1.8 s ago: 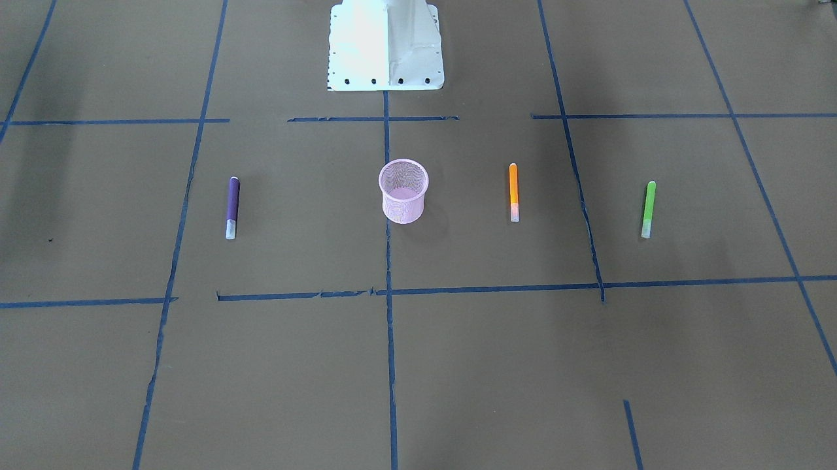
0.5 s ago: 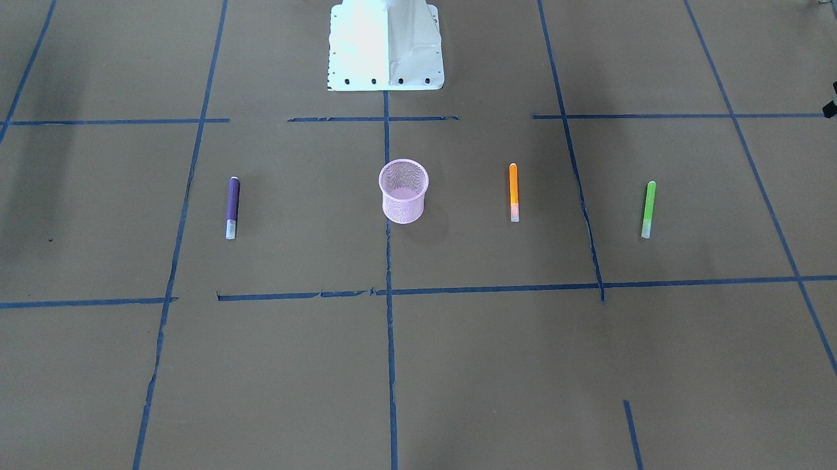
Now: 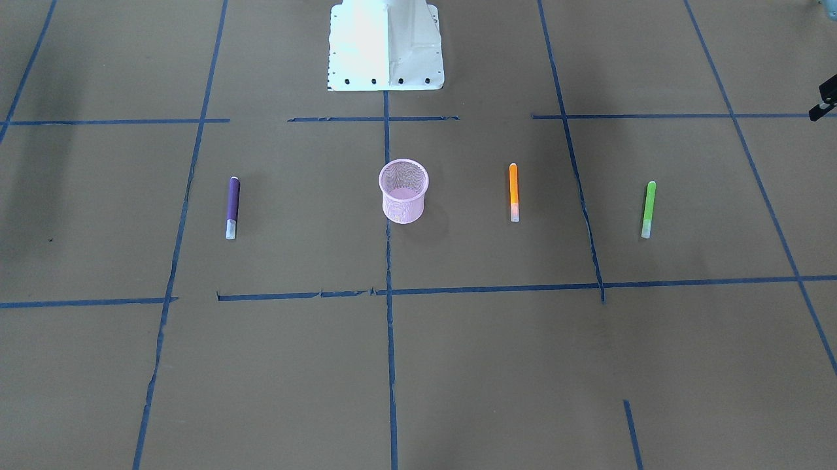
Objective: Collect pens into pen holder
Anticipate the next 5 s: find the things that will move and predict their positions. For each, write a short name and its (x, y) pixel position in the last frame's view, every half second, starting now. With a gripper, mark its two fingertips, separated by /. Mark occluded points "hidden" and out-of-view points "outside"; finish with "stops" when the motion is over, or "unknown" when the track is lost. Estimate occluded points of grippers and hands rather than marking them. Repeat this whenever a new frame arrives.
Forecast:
green pen: (649, 210) (649, 210) (649, 210) (649, 210) (648, 210) (648, 210) (647, 210) (628, 206) (569, 191) (510, 175) (446, 162)
robot's left gripper: outside/(810, 118) (799, 153)/(754, 135) (735, 191)/(694, 174) (684, 205)/(643, 191) (665, 215)/(630, 203) (651, 214)/(637, 209) (651, 213)/(639, 209) (648, 213)/(641, 210) (631, 211)/(623, 208) (547, 190)/(539, 185) (425, 158)/(417, 153)

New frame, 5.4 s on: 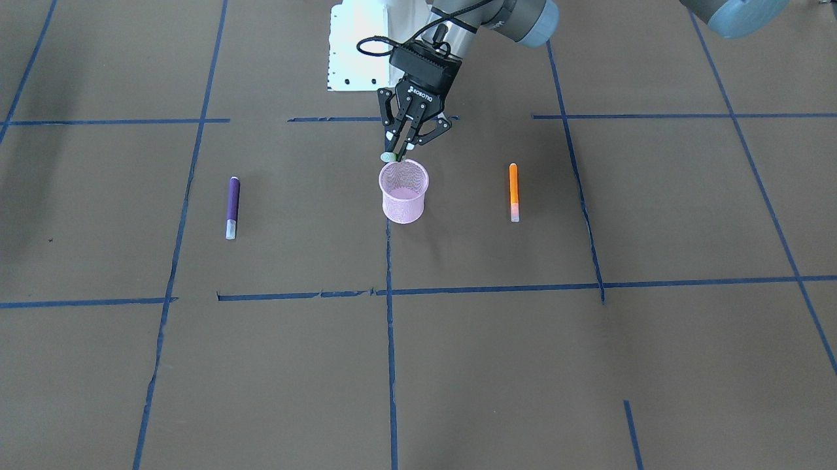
green pen: (398, 153) (398, 168) (399, 184) stops
robot's left gripper: (398, 160)/(390, 156) (403, 168)/(383, 157) (417, 176)/(385, 159) (464, 195)/(421, 176) (488, 200)/(440, 181) (489, 199)/(441, 181) (489, 200)/(441, 182) (490, 200)/(442, 182) (490, 200)/(442, 182) (493, 196)/(444, 178) (530, 197)/(480, 178)
robot's right gripper: outside outside outside outside outside outside outside outside outside outside (36, 185)/(27, 188)

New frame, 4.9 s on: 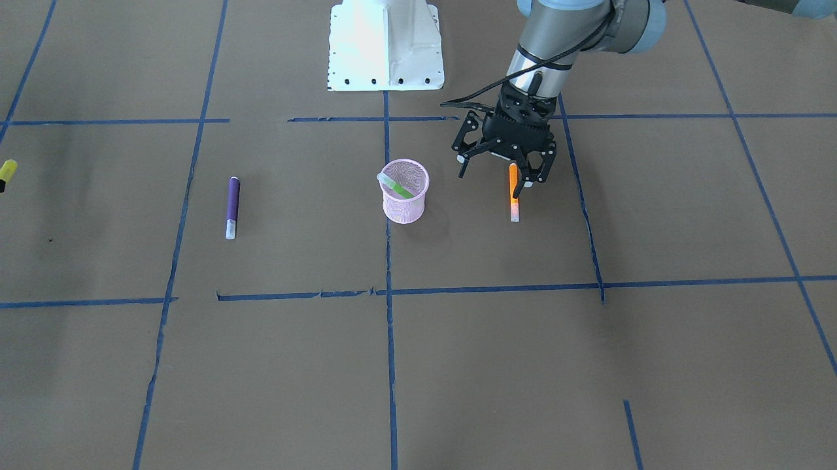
yellow pen: (3, 176) (157, 168) (277, 165) (323, 170) (369, 175) (389, 180) (394, 185) stops
robot's left gripper: (514, 195)/(465, 177) (569, 198)/(520, 182) (593, 195)/(544, 181) (596, 190)/(549, 177) (594, 189)/(547, 177) (589, 195)/(542, 184) (557, 209)/(512, 199) (547, 204)/(504, 198) (534, 195)/(497, 190) (525, 193)/(501, 190) (526, 194)/(503, 191)
robot's right gripper: (5, 190)/outside (155, 177)/(147, 179) (309, 156)/(301, 158) (373, 157)/(365, 159) (391, 178)/(383, 180) (405, 169)/(379, 175) (390, 144)/(346, 156) (325, 170)/(281, 178) (270, 177)/(225, 184) (250, 175)/(205, 181) (249, 175)/(204, 181)

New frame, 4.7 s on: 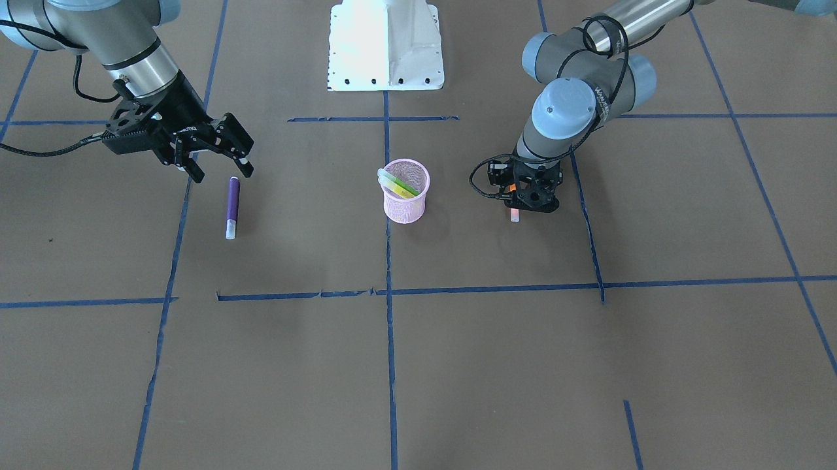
orange pen: (514, 192) (509, 192) (504, 192) (480, 184) (445, 173) (410, 161) (412, 171) (412, 181) (411, 191) stops
robot's left gripper: (526, 193)/(502, 190) (524, 194)/(506, 191) (515, 193)/(508, 192) (485, 186)/(477, 183) (437, 173)/(428, 169) (409, 170)/(400, 167) (410, 179)/(401, 176) (414, 179)/(404, 174) (426, 171)/(384, 149) (450, 172)/(408, 150) (554, 199)/(512, 184)
robot's right gripper: (250, 175)/(204, 181) (250, 175)/(204, 181) (249, 175)/(204, 181) (242, 170)/(197, 176) (215, 167)/(168, 172) (206, 168)/(158, 173) (206, 167)/(158, 173) (206, 167)/(158, 172) (207, 168)/(159, 173) (228, 192)/(181, 193) (256, 204)/(208, 201)

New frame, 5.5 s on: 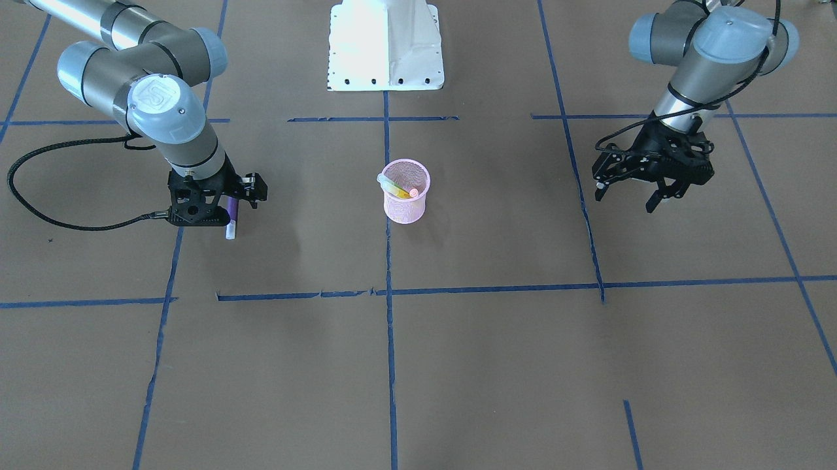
purple pen: (232, 208) (232, 208) (232, 208) (232, 208) (242, 203) (287, 181) (337, 160) (354, 164) (371, 167) (388, 174) (406, 190)
robot's left gripper: (644, 210)/(597, 199) (684, 204)/(636, 194) (693, 202)/(644, 193) (694, 202)/(646, 192) (695, 201)/(646, 192) (693, 200)/(644, 191) stops
robot's right gripper: (255, 205)/(208, 205) (256, 207)/(210, 205) (254, 207)/(210, 206) (243, 209)/(224, 210) (241, 208)/(233, 208) (293, 184)/(284, 184) (353, 158)/(344, 158) (384, 148)/(375, 149) (388, 163)/(379, 164) (396, 172)/(375, 175) (408, 139)/(360, 151)

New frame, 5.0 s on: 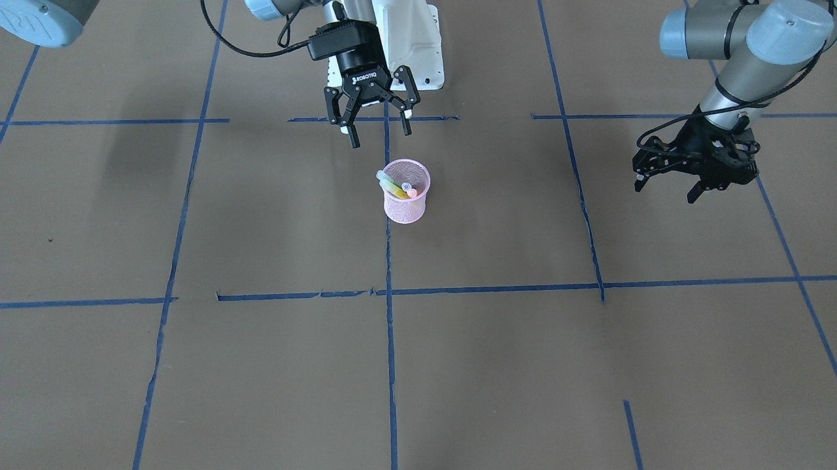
robot's left gripper: (687, 200)/(639, 189) (700, 202)/(651, 189) (758, 205)/(707, 191) (824, 193)/(775, 181) outside outside outside outside outside/(834, 134) outside/(835, 136) outside/(831, 126)
robot's right gripper: (407, 138)/(359, 150) (340, 145)/(291, 157) (215, 169)/(165, 178) (48, 184)/outside outside outside outside outside outside outside outside

